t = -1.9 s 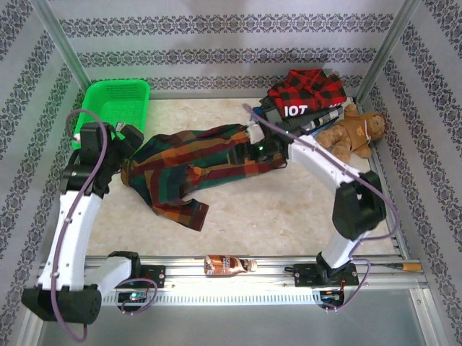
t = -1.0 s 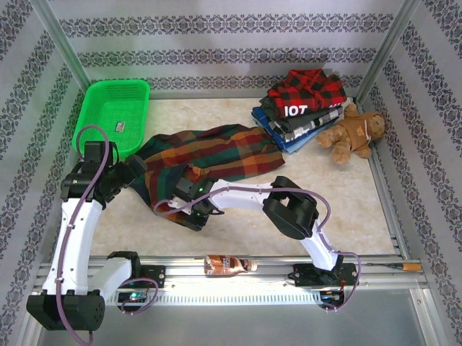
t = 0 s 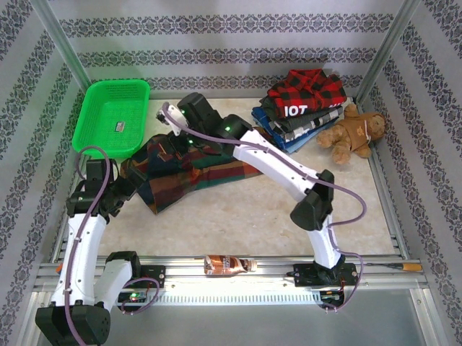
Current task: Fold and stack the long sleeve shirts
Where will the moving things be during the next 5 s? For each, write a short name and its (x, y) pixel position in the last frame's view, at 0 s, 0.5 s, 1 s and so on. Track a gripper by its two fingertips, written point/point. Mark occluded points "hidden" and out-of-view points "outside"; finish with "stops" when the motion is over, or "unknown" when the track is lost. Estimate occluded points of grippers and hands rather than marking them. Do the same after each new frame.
multicolour plaid long sleeve shirt: (196, 161) (194, 156) (192, 151) (192, 145) (192, 147) (193, 151) (195, 155) (200, 160) stops
robot's left gripper: (121, 200)/(139, 179) (125, 202)/(142, 180) (128, 204)/(145, 183) (130, 203)/(149, 183) (137, 201)/(151, 186) (153, 178)/(164, 166) (169, 171)/(174, 165) (164, 180)/(169, 175) (163, 163)/(168, 158) (165, 161)/(169, 155) (178, 162)/(183, 157)
robot's right gripper: (163, 146)/(163, 145) (166, 106)/(166, 106) (176, 86)/(177, 86) (187, 66)/(188, 66) (188, 78)/(188, 78) (187, 85)/(187, 85) (193, 105)/(193, 105) (235, 131)/(235, 131) (252, 156)/(252, 156) (260, 161)/(261, 161) (264, 164)/(265, 163)

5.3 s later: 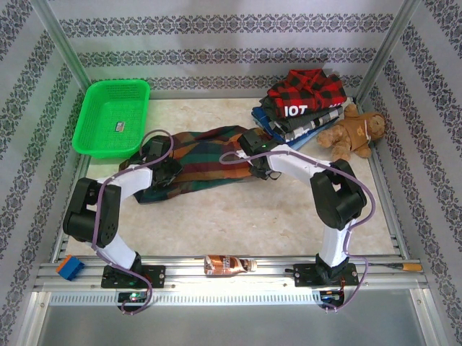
robot's left gripper: (175, 173)/(179, 169) (175, 182)/(179, 178) (175, 186)/(179, 182) (175, 187)/(179, 183) stops
robot's right gripper: (266, 168)/(268, 165) (272, 163)/(283, 156) (270, 168)/(281, 170) (264, 174)/(271, 177) (266, 171)/(267, 171) (264, 163)/(274, 166) (264, 172)/(274, 175) (263, 170)/(268, 171) (264, 165)/(264, 165) (264, 151)/(264, 151) (271, 165)/(271, 165)

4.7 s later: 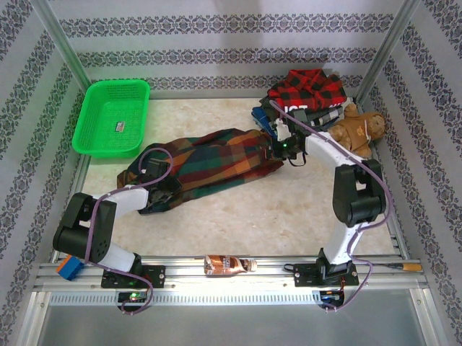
multicolour plaid long sleeve shirt: (198, 168) (198, 169) (199, 175) (201, 181) (202, 188) (206, 191) (206, 191) (206, 191) (209, 193) (212, 189) (216, 180)
robot's left gripper: (174, 189)/(178, 186) (174, 189)/(177, 186) (173, 193)/(177, 190) (172, 202)/(175, 199) (172, 205)/(177, 202) (171, 171)/(186, 161) (194, 142)/(210, 139) (220, 153)/(233, 156) (233, 166)/(235, 166) (235, 152)/(235, 152) (228, 143)/(229, 144)
robot's right gripper: (267, 155)/(268, 155) (273, 168)/(273, 168) (274, 165)/(286, 169) (257, 165)/(265, 167) (272, 192)/(279, 195) (262, 165)/(279, 171) (250, 144)/(264, 146) (251, 160)/(264, 163) (253, 166)/(265, 169) (259, 166)/(270, 170) (276, 155)/(287, 159)

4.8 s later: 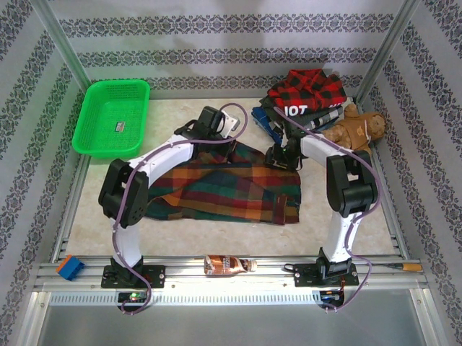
multicolour plaid long sleeve shirt: (217, 185) (215, 171) (213, 162) (206, 158) (206, 157) (206, 157) (209, 162) (210, 167) (210, 173) stops
robot's left gripper: (231, 144)/(232, 144) (221, 120)/(222, 121) (219, 107)/(220, 107) (198, 77)/(199, 77) (180, 61)/(199, 61) (168, 129)/(188, 126) (161, 176)/(178, 170) (169, 163)/(191, 157) (222, 135)/(239, 135) (225, 150)/(240, 147) (227, 153)/(238, 148)
robot's right gripper: (269, 161)/(280, 165) (276, 152)/(287, 157) (265, 164)/(275, 166) (264, 167)/(274, 169) (264, 169)/(275, 172) (263, 158)/(277, 161) (256, 178)/(269, 179) (257, 192)/(271, 192) (255, 188)/(269, 188) stops

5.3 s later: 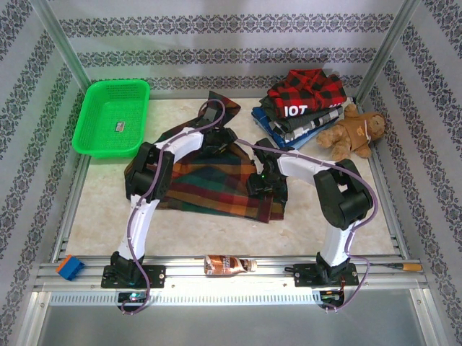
multicolour plaid long sleeve shirt: (206, 174) (206, 174) (207, 173) (207, 173) (207, 174) (210, 172) (213, 170) (217, 169) (208, 178) (206, 181) (205, 181)
robot's left gripper: (222, 148)/(232, 140) (215, 137)/(224, 127) (212, 132)/(223, 121) (211, 188)/(225, 179) (210, 192)/(223, 184) (209, 193)/(222, 185) (208, 194)/(221, 187) (206, 196)/(220, 190) (191, 207)/(205, 200) stops
robot's right gripper: (252, 192)/(265, 191) (253, 195)/(267, 193) (248, 146)/(261, 147) (243, 153)/(254, 154) (242, 155)/(248, 156) (250, 150)/(250, 150) (255, 119)/(255, 119) (248, 134)/(261, 130) (264, 167)/(277, 167) (260, 152)/(272, 153) (263, 158)/(270, 158)

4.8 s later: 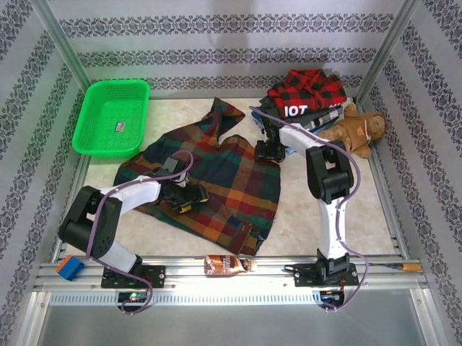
multicolour plaid long sleeve shirt: (206, 181) (205, 180) (205, 180) (211, 187) (217, 194) (221, 198) (221, 198) (221, 198) (220, 188) (219, 182) (218, 183)
robot's left gripper: (190, 208)/(204, 200) (189, 205)/(209, 196) (160, 148)/(175, 141) (160, 180)/(170, 176) (169, 200)/(180, 194) (164, 167)/(180, 156) (173, 139)/(186, 135) (176, 133)/(188, 130) (189, 114)/(202, 106) (182, 92)/(197, 83) (160, 144)/(182, 135)
robot's right gripper: (259, 158)/(270, 159) (259, 146)/(268, 146) (251, 157)/(263, 158) (250, 193)/(260, 193) (266, 192)/(278, 191) (282, 181)/(296, 179) (265, 172)/(285, 169) (261, 169)/(280, 167) (260, 171)/(279, 168) (258, 173)/(277, 171) (258, 178)/(277, 176)

